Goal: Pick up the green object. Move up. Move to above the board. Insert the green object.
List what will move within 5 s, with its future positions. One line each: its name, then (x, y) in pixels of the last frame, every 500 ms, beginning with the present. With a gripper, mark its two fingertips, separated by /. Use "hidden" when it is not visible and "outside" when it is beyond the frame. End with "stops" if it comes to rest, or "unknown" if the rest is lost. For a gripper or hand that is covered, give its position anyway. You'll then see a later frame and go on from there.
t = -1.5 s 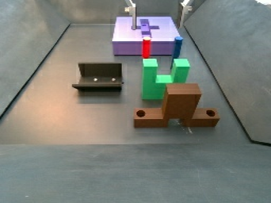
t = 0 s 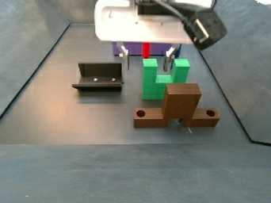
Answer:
green U-shaped block: (165, 80) (163, 78) (160, 76) (161, 68) (164, 50) (168, 32) (171, 5) hidden hidden hidden hidden
gripper: (127, 67)/(162, 68) (137, 74)/(152, 75) (135, 70)/(150, 71) (136, 70)/(151, 71) (137, 69)/(152, 70) (136, 43)/(152, 45) outside outside outside outside outside

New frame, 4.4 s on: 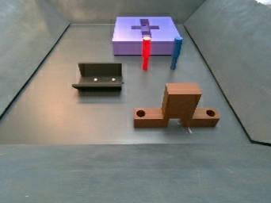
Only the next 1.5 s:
green U-shaped block: hidden hidden (147, 3) (147, 11)
gripper: outside outside outside (132, 2)/(142, 3)

